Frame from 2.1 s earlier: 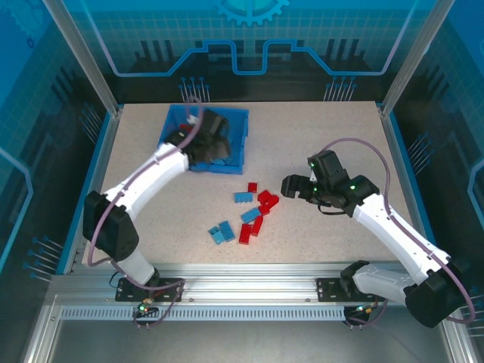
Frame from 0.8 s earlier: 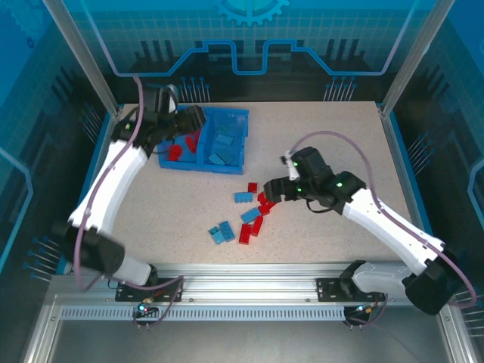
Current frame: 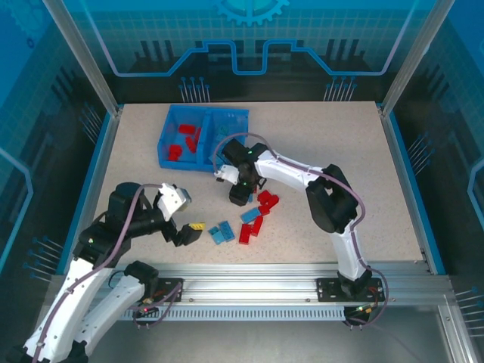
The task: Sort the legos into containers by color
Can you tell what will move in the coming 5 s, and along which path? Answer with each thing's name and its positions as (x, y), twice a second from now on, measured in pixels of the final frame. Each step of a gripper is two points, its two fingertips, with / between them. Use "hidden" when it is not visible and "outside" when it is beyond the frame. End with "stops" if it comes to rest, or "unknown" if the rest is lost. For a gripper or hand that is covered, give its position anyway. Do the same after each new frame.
blue lego brick: (244, 197) (244, 200) (242, 200) hidden hidden hidden (217, 146) (217, 146) (217, 146) (217, 146) hidden
robot's left gripper: (189, 198)/(204, 224) (195, 197)/(209, 223) (194, 194)/(209, 220) (180, 187)/(200, 212) (173, 184)/(196, 207) (175, 183)/(199, 201) (176, 171)/(203, 176) (209, 175)/(232, 174) (238, 184)/(257, 181) (245, 188)/(256, 187) (240, 173)/(248, 172)
robot's right gripper: (238, 201)/(244, 188) (238, 206)/(242, 196) (236, 204)/(237, 199) (212, 138)/(216, 134) (210, 129)/(215, 126) (209, 129)/(218, 124) (248, 129)/(265, 125) (276, 181)/(298, 184) (290, 182)/(316, 189) (291, 184)/(317, 191) (282, 183)/(307, 189)

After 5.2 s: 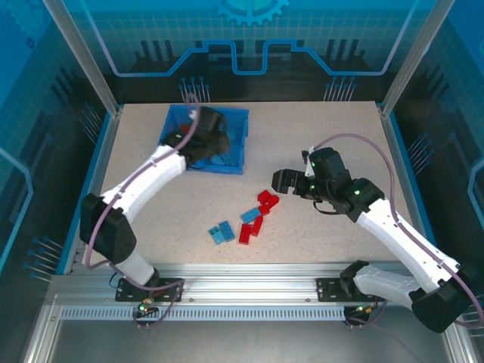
blue lego brick: (216, 235) (216, 235) (216, 235) (216, 235) hidden hidden hidden hidden (211, 161) hidden hidden
robot's left gripper: (215, 145)/(223, 143) (171, 131)/(180, 127) (172, 131)/(185, 125) (176, 150)/(194, 157) (157, 183)/(184, 201) (153, 184)/(181, 199) (145, 181)/(175, 195) (143, 180)/(173, 193) (157, 184)/(184, 201) stops
robot's right gripper: (276, 180)/(300, 184) (278, 179)/(303, 183) (277, 184)/(302, 186) (229, 214)/(247, 204) (213, 239)/(221, 229) (211, 242)/(219, 233) (206, 241)/(218, 228) (208, 238)/(214, 232) (212, 174)/(220, 170) (213, 140)/(220, 137) (217, 133)/(231, 125)

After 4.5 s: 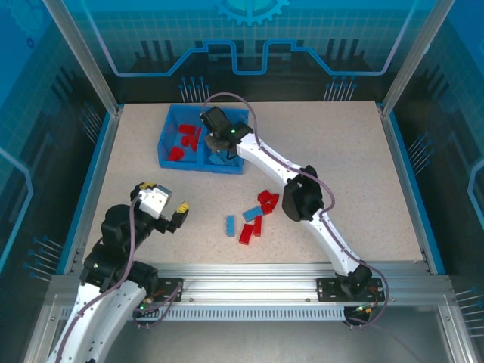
small red lego brick: (264, 197) (264, 197) (264, 197) (264, 197) hidden hidden (244, 155) hidden (180, 135) stops
robot's left gripper: (157, 185)/(184, 202) (159, 185)/(186, 203) (203, 179)/(226, 187) (243, 191)/(264, 200) (253, 195)/(267, 202) (258, 196)/(265, 200) (222, 143)/(230, 144) (180, 130)/(190, 128) (172, 123)/(186, 119) (173, 166)/(194, 183) (190, 211)/(197, 242)
robot's right gripper: (214, 140)/(221, 137) (217, 132)/(231, 125) (274, 155)/(301, 148) (302, 179)/(330, 179) (300, 182)/(326, 183) (291, 189)/(314, 190) (295, 182)/(318, 184) (300, 183)/(323, 186) (287, 187)/(310, 189) (233, 214)/(249, 209) (226, 226)/(238, 222)

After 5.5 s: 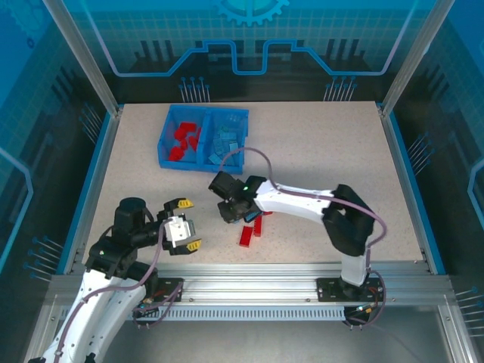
blue lego brick: (234, 214) hidden (216, 145) stops
red lego brick: hidden (275, 200) (275, 200) (275, 200) (275, 200) (275, 200) hidden hidden hidden (190, 159) (189, 158)
robot's left gripper: (193, 207)/(200, 239) (177, 174)/(200, 192) (163, 169)/(190, 180) (163, 171)/(190, 179) (207, 174)/(228, 178) (261, 187)/(280, 194) (267, 200)/(278, 204) (269, 192)/(274, 195) (199, 125)/(205, 124) (181, 140)/(190, 138) (178, 135)/(188, 132)
robot's right gripper: (228, 214)/(234, 212) (222, 145)/(228, 143) (216, 131)/(222, 129) (215, 123)/(226, 120) (280, 152)/(301, 149) (311, 201)/(337, 205) (308, 207)/(334, 211) (299, 207)/(323, 212) (299, 202)/(322, 207) (303, 204)/(325, 209) (299, 202)/(322, 208)

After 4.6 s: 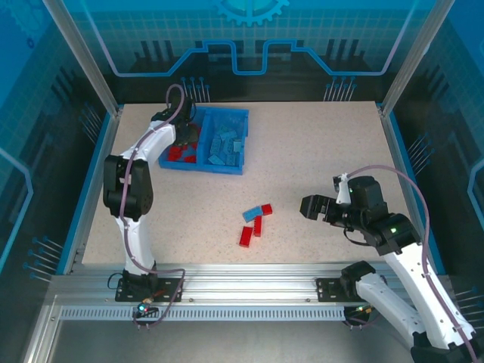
robot's left gripper: (180, 141)/(190, 139) (191, 131)/(202, 131) (255, 193)/(261, 207) (264, 195)/(274, 210) (262, 202)/(270, 215) (264, 204)/(268, 211) (233, 142)/(241, 146) (178, 130)/(186, 128) (176, 135)/(188, 131) (187, 136)/(202, 142) (200, 199)/(209, 228)
robot's right gripper: (303, 204)/(325, 210) (296, 201)/(319, 208) (298, 200)/(320, 206) (304, 202)/(327, 209) (304, 203)/(328, 210) (304, 204)/(327, 211) (296, 198)/(318, 203) (298, 197)/(319, 202) (296, 198)/(317, 203) (259, 203)/(284, 198) (244, 214)/(268, 204)

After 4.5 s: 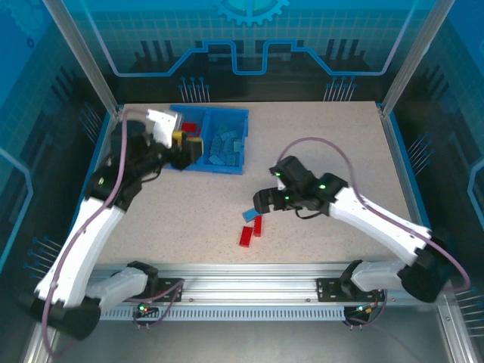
blue lego brick: (253, 214) hidden hidden hidden hidden (224, 155) stops
robot's left gripper: (187, 135)/(202, 141) (200, 199)/(209, 228) (205, 205)/(212, 235) (205, 202)/(212, 232) (194, 186)/(210, 212) (178, 175)/(201, 197) (178, 176)/(202, 195) (207, 197)/(227, 197) (235, 227)/(255, 230) (243, 233)/(257, 237) (238, 237)/(249, 241)
robot's right gripper: (259, 202)/(285, 198) (244, 213)/(268, 204) (242, 220)/(260, 211) (242, 212)/(256, 205) (217, 137)/(231, 130) (213, 144)/(227, 134) (215, 131)/(234, 118) (271, 162)/(296, 153) (278, 184)/(300, 182) (282, 186)/(303, 185) (282, 187)/(303, 188)

